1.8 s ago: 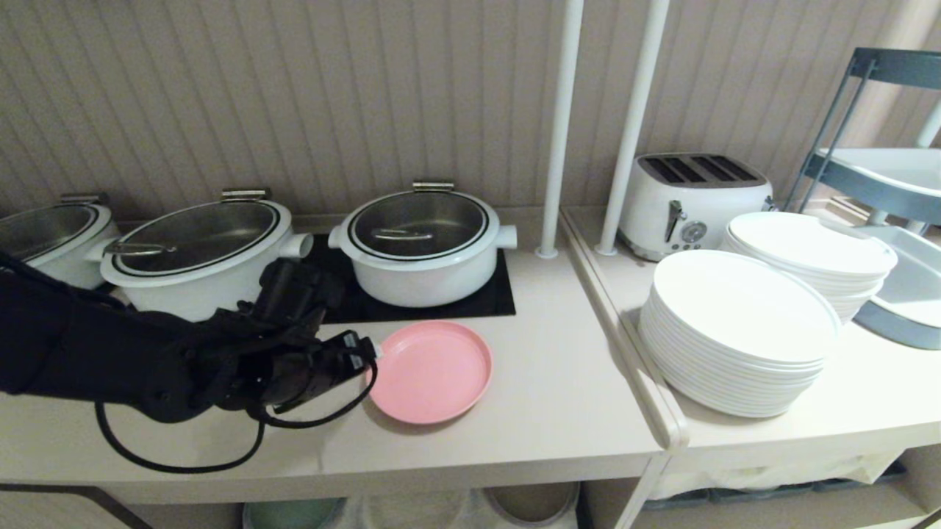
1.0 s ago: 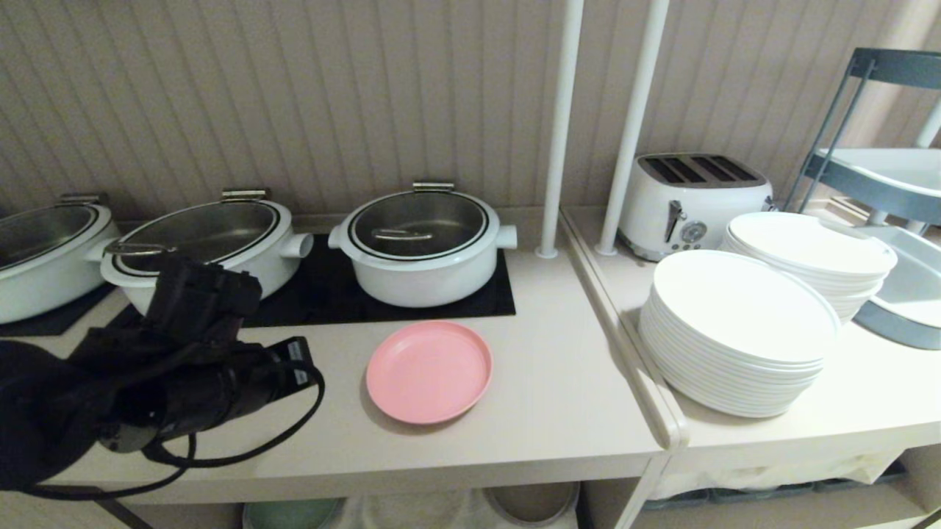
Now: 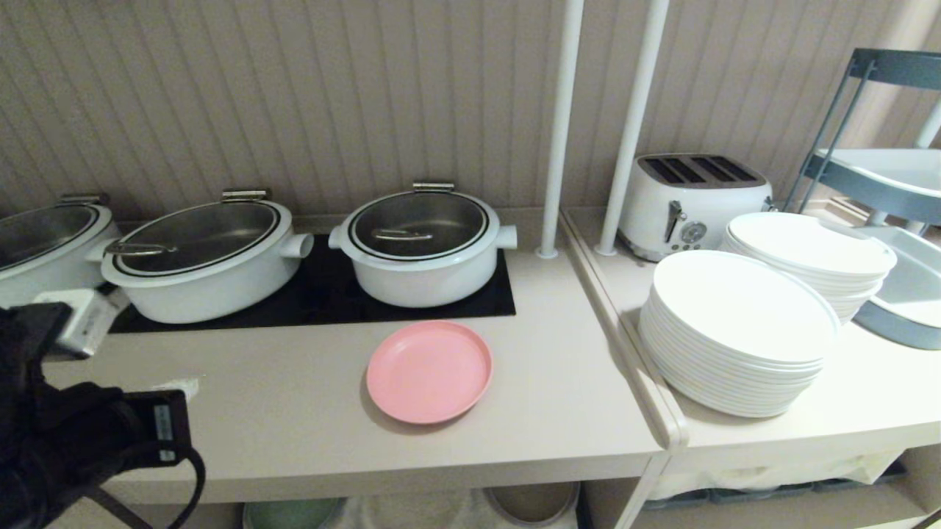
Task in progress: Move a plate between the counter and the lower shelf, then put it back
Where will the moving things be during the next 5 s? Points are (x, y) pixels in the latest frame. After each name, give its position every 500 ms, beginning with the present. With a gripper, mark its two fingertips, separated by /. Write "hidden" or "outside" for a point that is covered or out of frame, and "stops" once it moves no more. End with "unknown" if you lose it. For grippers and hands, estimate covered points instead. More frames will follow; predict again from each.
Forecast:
robot's left gripper: (190, 387)/(193, 387) (145, 411)/(148, 411) (118, 444)/(121, 444) (81, 505)/(84, 505) outside outside outside outside outside outside outside

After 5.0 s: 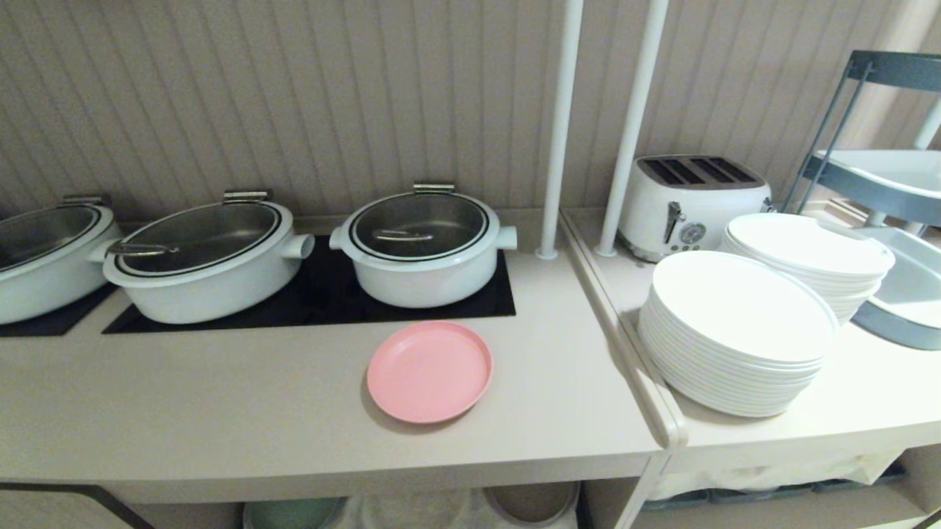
robot's left gripper: outside outside outside outside outside outside (52, 482)/(55, 484) (174, 358)/(176, 359) (306, 309)/(309, 309) (340, 370)/(343, 370) (374, 384)/(376, 384)

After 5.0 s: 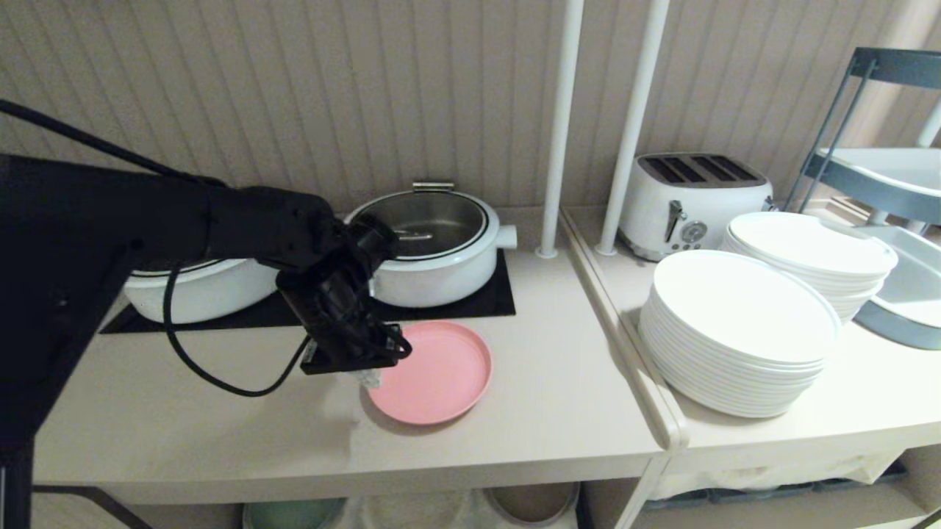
robot's left gripper: (374, 384)/(376, 384) (361, 390)/(399, 386) (357, 376)/(412, 370) (348, 371)/(410, 365) (350, 371)/(412, 366) (355, 378)/(416, 373) (356, 380)/(416, 375) (372, 372)/(399, 370) (376, 371)/(387, 370) (376, 369)/(385, 368) (377, 361)/(384, 360)

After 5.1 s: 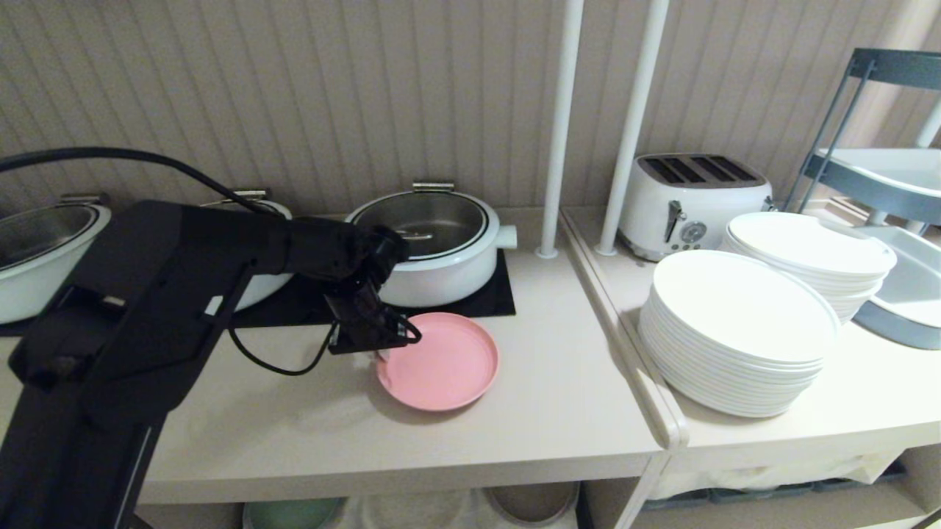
pink plate: (438, 361) (440, 361) (437, 374) (436, 383) (430, 396) (413, 423) (383, 476) (360, 516) (347, 528) stops
robot's left gripper: (377, 359)/(383, 358) (376, 360)/(379, 359) (374, 372)/(377, 371) (368, 383)/(372, 381) (358, 396)/(361, 395) (335, 416)/(339, 414) (286, 479)/(291, 477) (257, 525)/(262, 524) outside outside outside

